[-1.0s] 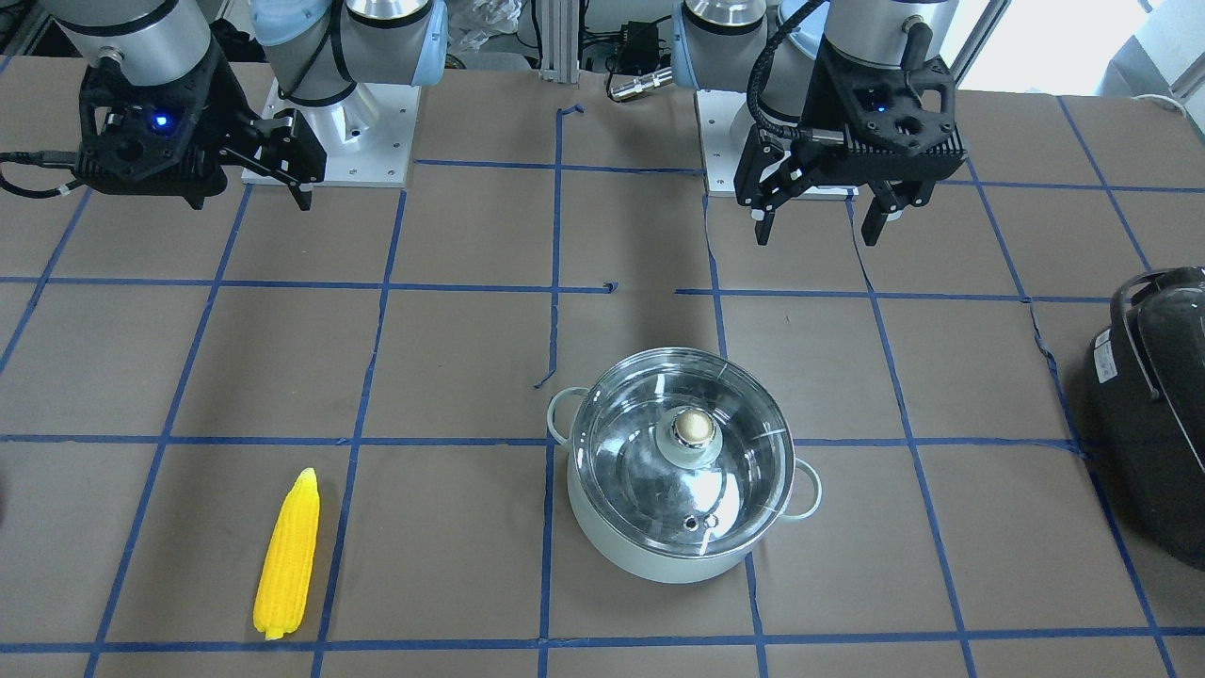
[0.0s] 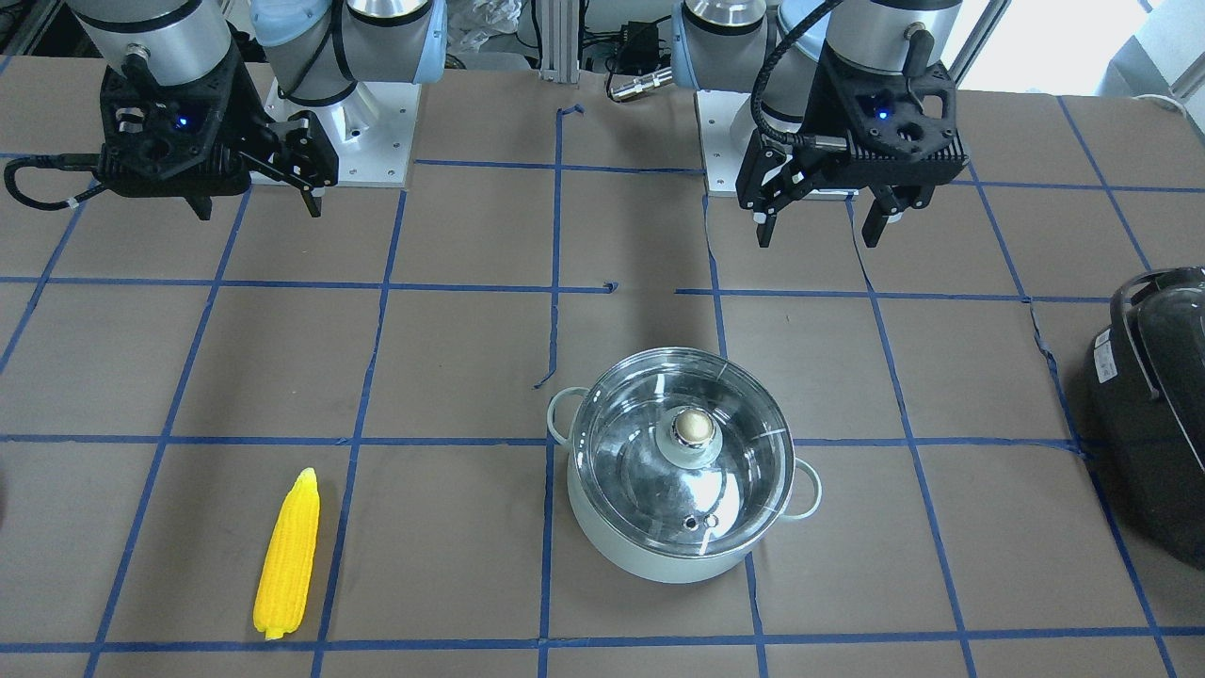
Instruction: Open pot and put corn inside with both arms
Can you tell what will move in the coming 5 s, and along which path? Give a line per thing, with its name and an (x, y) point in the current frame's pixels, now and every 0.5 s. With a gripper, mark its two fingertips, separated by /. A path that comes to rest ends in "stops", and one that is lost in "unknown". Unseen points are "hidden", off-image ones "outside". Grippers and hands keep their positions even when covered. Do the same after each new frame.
yellow corn cob: (288, 556) (288, 556) (288, 556) (288, 556) (288, 556) (288, 556) (288, 556) (288, 556) (288, 556) (288, 556) (321, 556)
glass pot lid: (682, 450) (682, 450) (682, 450) (682, 450) (682, 450) (682, 450) (682, 450) (682, 450) (779, 452) (881, 454) (944, 471)
robot's left gripper: (861, 243)/(764, 242) (860, 244)/(764, 243) (859, 246)/(763, 246) (839, 269)/(746, 271) (789, 346)/(699, 347) (734, 415)/(649, 413) (721, 434)/(645, 431) (705, 437)/(660, 435) (748, 417)/(701, 417) (923, 437)/(877, 437) (999, 471)/(958, 469)
robot's right gripper: (312, 205)/(209, 206) (311, 208)/(210, 202) (314, 208)/(214, 201) (314, 207)/(214, 201) (314, 211)/(213, 204) (316, 251)/(217, 248) (287, 398)/(194, 394) (291, 513)/(205, 509) (308, 550)/(230, 544) (315, 557)/(248, 550) (307, 570)/(271, 566)

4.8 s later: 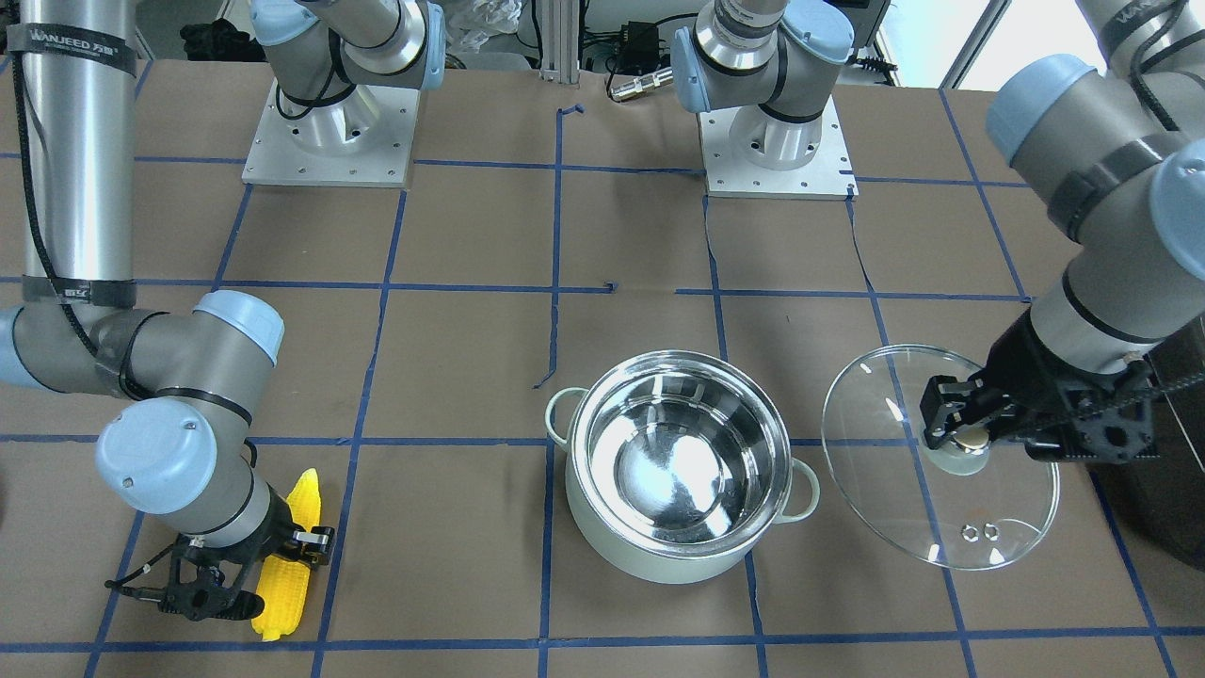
yellow corn cob: (288, 556) (367, 557) (468, 530) (572, 499) (670, 469) stops
glass pot lid: (940, 456) (950, 493) (946, 498) (940, 500) stops
robot's left gripper: (987, 451)/(944, 450) (981, 490)/(941, 487) (964, 496)/(927, 491) (978, 496)/(923, 490) (1008, 484)/(934, 476) (1029, 414)/(949, 408) (982, 312)/(895, 310) (882, 252)/(792, 249) (866, 240)/(775, 237) (865, 241)/(774, 238) (877, 241)/(784, 240)
robot's right gripper: (307, 562)/(270, 558) (368, 567)/(329, 562) (543, 508)/(508, 504) (659, 474)/(629, 467) (699, 459)/(658, 451) (716, 451)/(634, 437) (609, 445)/(518, 434) (413, 361)/(317, 349) (274, 272)/(174, 260) (266, 239)/(166, 228) (274, 228)/(175, 219)

